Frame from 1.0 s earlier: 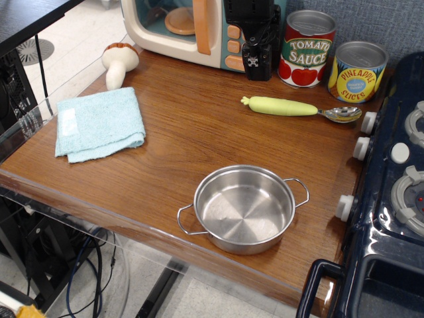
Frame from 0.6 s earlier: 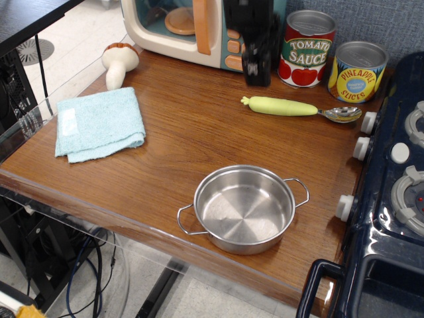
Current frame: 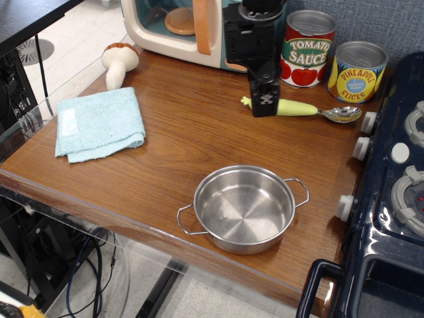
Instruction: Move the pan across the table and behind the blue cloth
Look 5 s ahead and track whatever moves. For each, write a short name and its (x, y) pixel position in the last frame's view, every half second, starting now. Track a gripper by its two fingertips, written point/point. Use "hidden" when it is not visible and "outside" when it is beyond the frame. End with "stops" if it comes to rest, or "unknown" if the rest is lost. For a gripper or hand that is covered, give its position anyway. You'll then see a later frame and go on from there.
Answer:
steel pan with two handles: (244, 209) (244, 209) (244, 209) (244, 209) (244, 209) (242, 205) (256, 190) (237, 152) (207, 91) (196, 78) (191, 78)
black robot gripper: (264, 115)/(255, 81) (272, 145)/(257, 105) (270, 195)/(256, 148) (278, 230)/(261, 182) (286, 254)/(267, 206) (270, 252)/(261, 226) (261, 237)/(257, 224) (243, 193)/(239, 182) (217, 129)/(213, 119) (210, 111)/(206, 103) (205, 109)/(201, 100)

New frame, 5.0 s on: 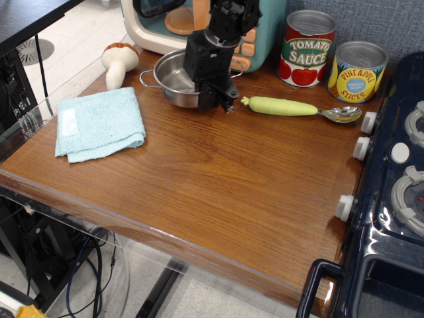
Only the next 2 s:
steel pan with two handles: (191, 78) (184, 84) stops
black robot gripper: (205, 109)/(201, 100) (199, 111)/(196, 103) (201, 115)/(188, 94) (203, 111)/(184, 83) (201, 101)/(183, 70)

